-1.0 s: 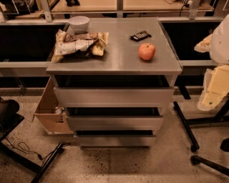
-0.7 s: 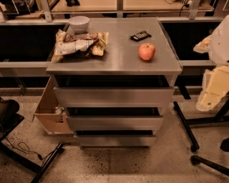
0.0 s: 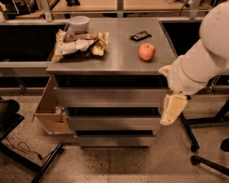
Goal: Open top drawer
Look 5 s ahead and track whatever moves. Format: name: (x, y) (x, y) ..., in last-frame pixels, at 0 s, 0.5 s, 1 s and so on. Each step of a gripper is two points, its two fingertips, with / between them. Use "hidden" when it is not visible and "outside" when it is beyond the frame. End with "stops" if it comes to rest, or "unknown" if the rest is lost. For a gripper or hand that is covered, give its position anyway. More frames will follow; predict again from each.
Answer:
gray drawer: (114, 85) (114, 85) (114, 85) (114, 85) (114, 85) (114, 88) (114, 94) (114, 95) (114, 97) (114, 99) (114, 100)
robot gripper: (165, 122)/(160, 71) (151, 118)/(145, 73) (146, 116)/(140, 76) (146, 114)/(141, 79) (144, 113)/(140, 82) (145, 112)/(143, 95) (147, 108)/(145, 102) (147, 110)/(146, 104) (148, 112)/(146, 106) (148, 116)/(147, 110) (148, 117)/(147, 111)

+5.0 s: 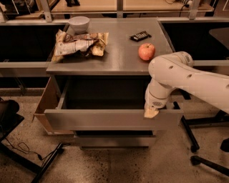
gray drawer: (114, 100) (115, 101) (115, 104) (115, 107) (114, 110) (115, 113) (115, 115) (114, 118) stops
robot gripper: (148, 117)/(147, 111) (149, 120)/(148, 113) (151, 124)/(149, 117) (153, 130)/(152, 122) (156, 135)/(155, 128) (159, 139)/(157, 132) (162, 143)/(160, 136) (165, 148)/(163, 141) (166, 151)/(164, 143) stops

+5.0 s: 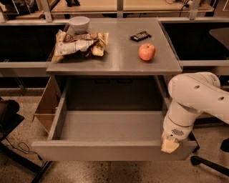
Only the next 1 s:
robot gripper: (166, 151)/(164, 143) (168, 161)/(164, 132) (172, 173)/(167, 121)

